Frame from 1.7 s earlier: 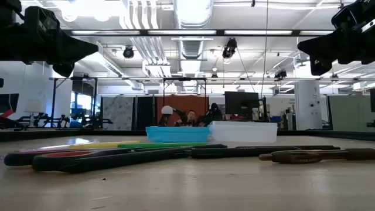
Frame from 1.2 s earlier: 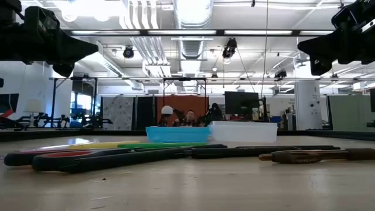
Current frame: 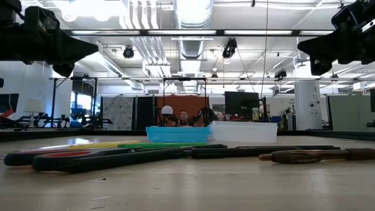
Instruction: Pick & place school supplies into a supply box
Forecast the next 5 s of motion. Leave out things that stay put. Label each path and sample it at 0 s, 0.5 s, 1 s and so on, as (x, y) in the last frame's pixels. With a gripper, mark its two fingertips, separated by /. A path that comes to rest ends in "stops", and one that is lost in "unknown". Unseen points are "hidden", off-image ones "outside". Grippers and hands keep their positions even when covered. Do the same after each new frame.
orange pencil: hidden hidden hidden hidden hidden hidden hidden hidden (302, 144) (295, 147) (298, 147)
black and grey marker: (247, 152) (247, 152) (247, 152) (247, 152) (247, 152) (247, 152) (247, 152) (247, 152) (235, 150) stops
slim black pen: (287, 149) (287, 149) (287, 149) (287, 149) (287, 149) (287, 149) (287, 149) (287, 149) (235, 144) stops
dark grey pen: (183, 149) (183, 149) (183, 149) (183, 149) (183, 149) (183, 149) (183, 149) (183, 149) (168, 147) stops
robot's right gripper: (298, 47)/(298, 47) (293, 23)/(293, 23) (285, 50)/(285, 50) (280, 71)/(283, 80) (342, 100)/(331, 107) outside outside outside/(369, 157) (312, 145)/(311, 144) (314, 142)/(306, 140) (324, 114)/(327, 116)

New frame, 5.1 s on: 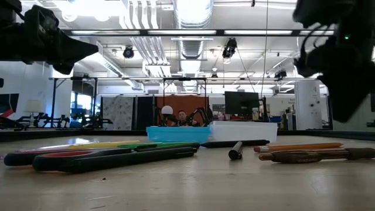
robot's left gripper: (98, 54)/(98, 54) (98, 46)/(98, 46) (123, 22)/(123, 22) (183, 42)/(183, 42) (217, 53)/(217, 53) (237, 66)/(237, 66) (234, 72)/(234, 72) (245, 83)/(251, 78) (259, 101)/(267, 95) (260, 122)/(276, 122) (257, 146)/(272, 146)
robot's right gripper: (341, 121)/(347, 123) (344, 124)/(350, 126) (353, 135)/(358, 135) (346, 130)/(348, 131) (339, 134)/(339, 134) (347, 143)/(347, 143) (350, 143)/(350, 143) (358, 143)/(358, 143) (351, 132)/(351, 132) (350, 136)/(350, 136) (342, 126)/(342, 126)

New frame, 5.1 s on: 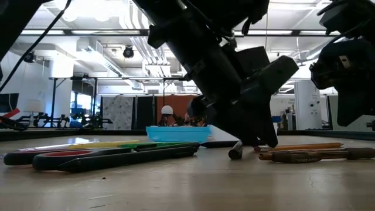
orange pencil: (299, 147) (299, 147) (299, 147) (299, 147) (299, 143) (299, 137) (295, 134) (284, 127) (273, 119) (259, 104) (246, 89)
robot's left gripper: (258, 147)/(273, 147) (264, 152)/(280, 151) (264, 153)/(280, 152) (264, 153)/(280, 153) (265, 151)/(281, 150) (265, 147)/(279, 146) (270, 147)/(271, 146) (265, 143)/(266, 143) (267, 128)/(267, 128) (257, 100)/(258, 100) (246, 87)/(247, 87)
robot's right gripper: (342, 125)/(342, 125) (348, 135)/(348, 135) (345, 140)/(345, 140) (342, 141)/(342, 141) (343, 145)/(344, 145) (344, 145)/(344, 145) (344, 145)/(344, 145) (314, 113)/(314, 113) (306, 97)/(306, 97) (305, 90)/(305, 90) (309, 83)/(309, 83)

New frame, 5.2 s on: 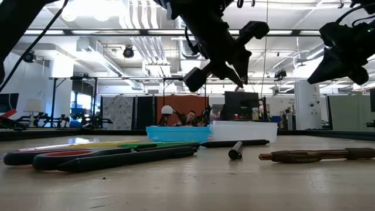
orange pencil: (241, 84) (231, 101) (232, 105) (231, 122) (232, 133) hidden hidden hidden hidden hidden hidden
robot's left gripper: (243, 85)/(243, 84) (233, 101)/(234, 101) (234, 104)/(235, 103) (231, 121)/(232, 120) (232, 125)/(234, 123) (234, 113)/(241, 109) (243, 64)/(250, 59) (222, 72)/(229, 68) (199, 90)/(207, 86) (189, 116)/(198, 113) (181, 136)/(189, 133)
robot's right gripper: (309, 82)/(309, 82) (310, 84)/(310, 84) (311, 85)/(311, 85) (311, 85)/(311, 85) (311, 85)/(311, 85) (311, 85)/(311, 85) (293, 81)/(293, 81) (286, 83)/(286, 83) (277, 100)/(277, 100) (282, 124)/(282, 124) (269, 132)/(269, 132)

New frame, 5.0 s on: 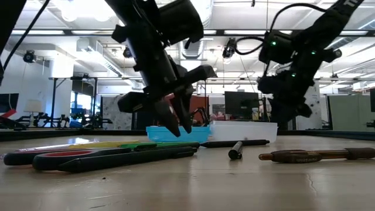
red and black scissors: (94, 157) (94, 157) (94, 157) (94, 157) (90, 157) (95, 153) (86, 156) (77, 156) stops
translucent white box: (243, 132) (230, 132) stops
blue box lid: (178, 134) (167, 134) stops
green highlighter: (158, 145) (158, 145) (158, 145) (158, 145) (158, 145) (156, 145) (152, 145) stops
robot's left gripper: (181, 136)/(189, 133) (172, 113)/(179, 110) (117, 88)/(126, 80) (67, 136)/(78, 132) (35, 159)/(48, 161) (74, 149)/(88, 150) (70, 159)/(84, 161) (57, 117)/(76, 118) (36, 156)/(55, 162) (29, 179)/(43, 184) (46, 171)/(53, 173)
robot's right gripper: (269, 132)/(269, 132) (263, 118)/(263, 118) (272, 104)/(272, 105) (271, 109)/(276, 112) (271, 109)/(276, 112) (273, 110)/(278, 113) (274, 111)/(279, 114) (275, 112)/(280, 115) (279, 116)/(284, 119) stops

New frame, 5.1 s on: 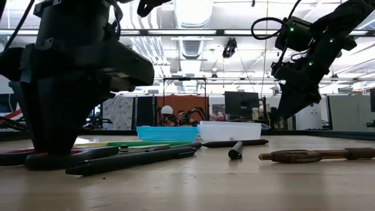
red and black scissors: (77, 156) (141, 55) (209, 86) (221, 108) (222, 120) (216, 126) (214, 131) (213, 135) stops
translucent white box: (230, 132) (230, 132) (230, 132) (230, 132) (228, 132) (221, 132) (217, 132) stops
blue box lid: (167, 134) (167, 134) (167, 134) (167, 134) (165, 134) (159, 134) stops
robot's left gripper: (54, 161)/(61, 162) (137, 62)/(145, 59) (208, 90)/(213, 88) (224, 110)/(228, 108) (214, 129)/(219, 128) (205, 134)/(210, 133) (204, 133)/(214, 132) (175, 94)/(187, 92) (88, 96)/(102, 101) (66, 136)/(84, 137) (75, 146)/(92, 145)
robot's right gripper: (278, 116)/(284, 119) (274, 98)/(280, 101) (276, 79)/(283, 85) (279, 82)/(285, 86) (283, 87)/(290, 91) (283, 87)/(290, 91) (284, 89)/(291, 92) (286, 91)/(292, 95) (288, 94)/(294, 97) (288, 95)/(294, 98) (288, 97)/(295, 100)

